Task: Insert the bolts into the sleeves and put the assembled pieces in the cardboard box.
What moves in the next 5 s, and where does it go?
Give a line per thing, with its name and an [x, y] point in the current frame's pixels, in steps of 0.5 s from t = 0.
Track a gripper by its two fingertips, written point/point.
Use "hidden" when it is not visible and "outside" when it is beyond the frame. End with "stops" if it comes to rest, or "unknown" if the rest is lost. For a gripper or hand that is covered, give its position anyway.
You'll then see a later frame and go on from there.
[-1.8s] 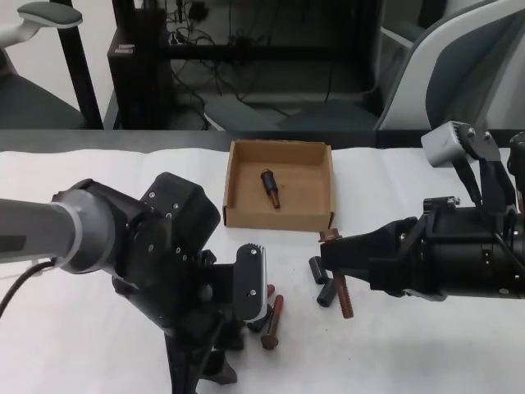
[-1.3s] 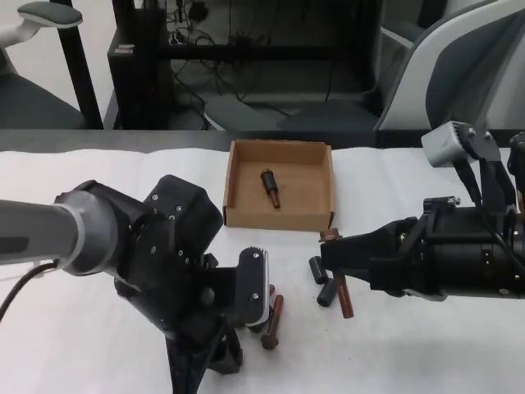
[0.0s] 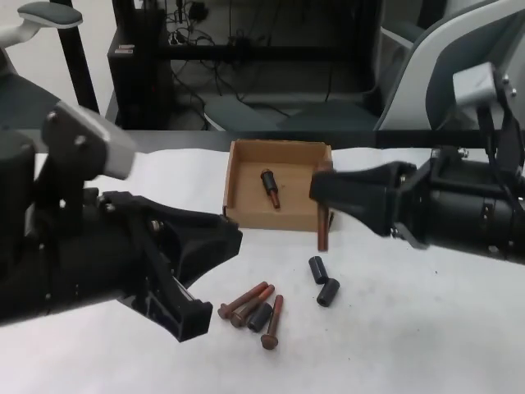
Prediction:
rusty bolt: [323, 205] [291, 170] [262, 144] [250, 150] [246, 142] [249, 130] [252, 121] [254, 111] [250, 111] [240, 114] [244, 112]
black sleeve: [227, 231] [248, 232] [257, 225] [226, 194] [231, 197] [229, 189] [230, 179] [246, 175] [243, 173] stops
robot's left gripper: [215, 226]/[231, 240] [234, 241]/[249, 252] [253, 220]/[268, 230] [221, 193]/[235, 201] [224, 195]/[237, 204] [229, 192]/[242, 200] [220, 180]/[235, 185] [242, 176]/[257, 182] [236, 171]/[252, 176] stops
robot's right gripper: [320, 185]/[326, 185] [291, 158]/[296, 160] [261, 122]/[266, 125] [248, 129]/[253, 131] [243, 122]/[250, 124] [246, 108]/[252, 111] [251, 103]/[258, 106] [254, 92]/[260, 96] [255, 88]/[261, 93] [239, 95]/[246, 99] [240, 93]/[246, 97]

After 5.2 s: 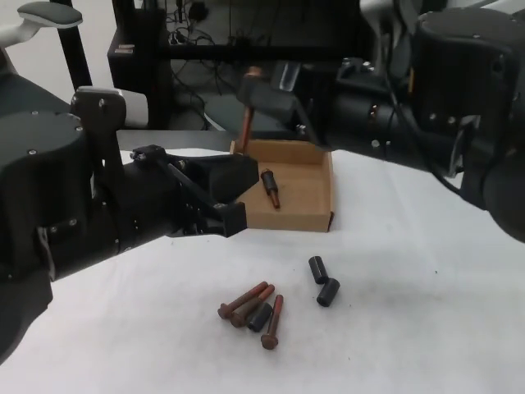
rusty bolt: [248, 111] [244, 117] [241, 123] [238, 129] [232, 144] hidden hidden hidden hidden [219, 181] [236, 172]
black sleeve: [243, 170] [240, 170] [237, 169] [234, 169] [231, 161] [232, 161] [233, 162] [230, 166] [224, 174] [219, 182] hidden
robot's left gripper: [237, 169]/[253, 174] [237, 168]/[253, 172] [235, 165]/[251, 170] [228, 166]/[244, 170] [225, 158]/[242, 162] [225, 159]/[242, 165] [225, 162]/[242, 168] [225, 151]/[243, 158] [210, 147]/[227, 152] [205, 175]/[221, 184] [255, 126]/[268, 133]
robot's right gripper: [249, 89]/[255, 93] [253, 92]/[259, 96] [241, 103]/[248, 107] [232, 117]/[240, 121] [225, 132]/[233, 135] [221, 139]/[231, 142] [193, 133]/[236, 145] [199, 112]/[241, 125] [231, 118]/[272, 131] [298, 175]/[347, 176] [343, 255]/[395, 237]

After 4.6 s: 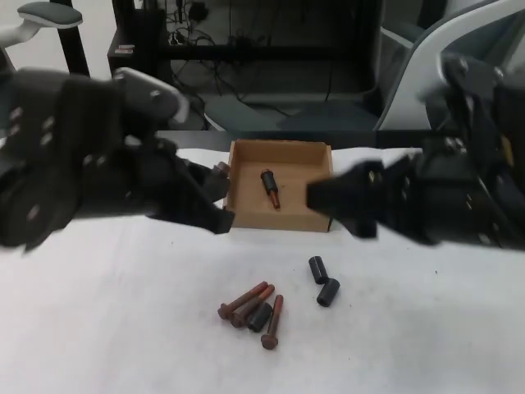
rusty bolt: [219, 181] [240, 169] [262, 158] [266, 182] [266, 193] [269, 200] stops
black sleeve: [217, 184] hidden hidden hidden hidden [268, 205] stops
robot's left gripper: [212, 179]/[226, 188] [264, 115]/[277, 121] [276, 141]/[287, 147] [283, 168]/[294, 174] [272, 176]/[290, 187] [253, 157]/[287, 176] [218, 151]/[249, 167] [131, 221]/[171, 244] [93, 254]/[136, 280] [114, 240]/[153, 272] [115, 240]/[154, 273]
robot's right gripper: [314, 195]/[365, 193] [345, 264]/[397, 244] [380, 266]/[435, 247] [392, 287]/[445, 271] [392, 287]/[445, 271] [392, 287]/[445, 271] [401, 276]/[454, 261] [397, 280]/[447, 263] [392, 289]/[440, 270] [329, 309]/[379, 316] [288, 280]/[341, 294]

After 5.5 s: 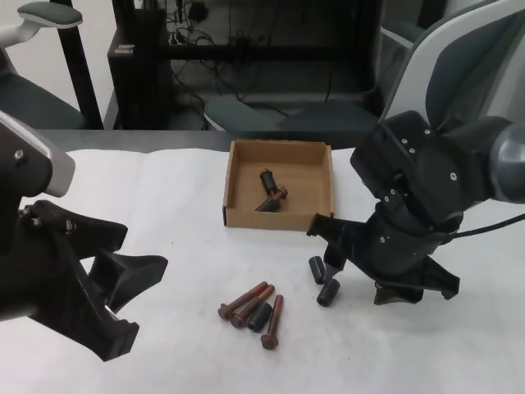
black sleeve: [328, 292] [328, 292] [328, 292] [325, 291] [321, 290] [321, 290] [323, 292] [322, 290] [326, 274] [329, 262] [338, 233]
robot's left gripper: [116, 233]/[155, 267] [116, 233]/[155, 267] [116, 233]/[155, 267] [116, 232]/[154, 268] [117, 232]/[154, 269] [117, 232]/[154, 269] [117, 232]/[154, 269] [116, 232]/[154, 268] [112, 229]/[150, 267] [124, 239]/[158, 279] [169, 277]/[192, 312]
robot's right gripper: [329, 275]/[378, 296] [314, 286]/[362, 308] [309, 282]/[346, 299] [298, 288]/[330, 304] [300, 279]/[336, 296] [300, 282]/[336, 300] [311, 292]/[331, 302] [309, 295]/[326, 303] [313, 269]/[330, 274] [315, 272]/[333, 276] [332, 241]/[349, 243]

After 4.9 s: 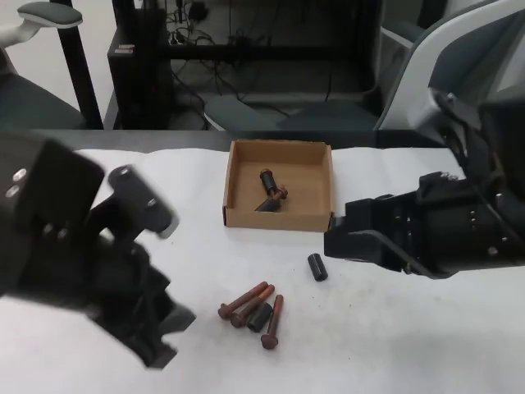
black sleeve: [338, 232] [336, 235] [334, 237] [333, 238] [332, 238] stops
rusty bolt: [243, 300] [243, 300] [243, 300] [243, 300] [243, 300] [243, 300] [243, 300] [238, 295] [232, 287] [227, 286] [232, 299]
robot's left gripper: [160, 287]/[184, 323] [198, 235]/[229, 276] [216, 252]/[239, 296] [218, 269]/[240, 313] [229, 260]/[252, 304] [233, 255]/[252, 290] [233, 261]/[252, 296] [220, 272]/[239, 307] [222, 279]/[233, 299] [215, 277]/[218, 284] [205, 306]/[202, 314]
robot's right gripper: [331, 245]/[348, 248] [328, 247]/[344, 247] [326, 250]/[342, 249] [324, 252]/[339, 250] stops

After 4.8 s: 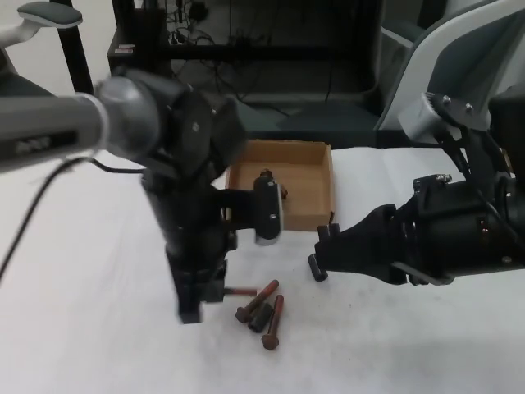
black sleeve: [330, 240] [329, 239] [327, 239] [326, 240] [325, 241] [324, 242] [324, 242] [322, 244] [328, 232] [355, 206] [362, 200]
rusty bolt: [227, 291] [240, 311] hidden [213, 349] [213, 338] [215, 322] [222, 318] stops
robot's left gripper: [219, 284]/[219, 292] [230, 302]/[222, 310] [211, 361]/[201, 364] [211, 357]/[202, 360] [215, 320]/[206, 324] [217, 308]/[209, 312] [234, 305]/[214, 319] [224, 293]/[199, 312] [235, 196]/[230, 231] [222, 252]/[254, 269] [175, 313]/[212, 304]
robot's right gripper: [323, 254]/[338, 251] [323, 255]/[336, 246] [323, 258]/[335, 245] [323, 258]/[335, 245] [323, 258]/[335, 245] [321, 261]/[332, 248] [321, 260]/[332, 247] [318, 263]/[329, 250] [320, 255]/[331, 245] [349, 218]/[361, 214] [357, 211]/[369, 209]

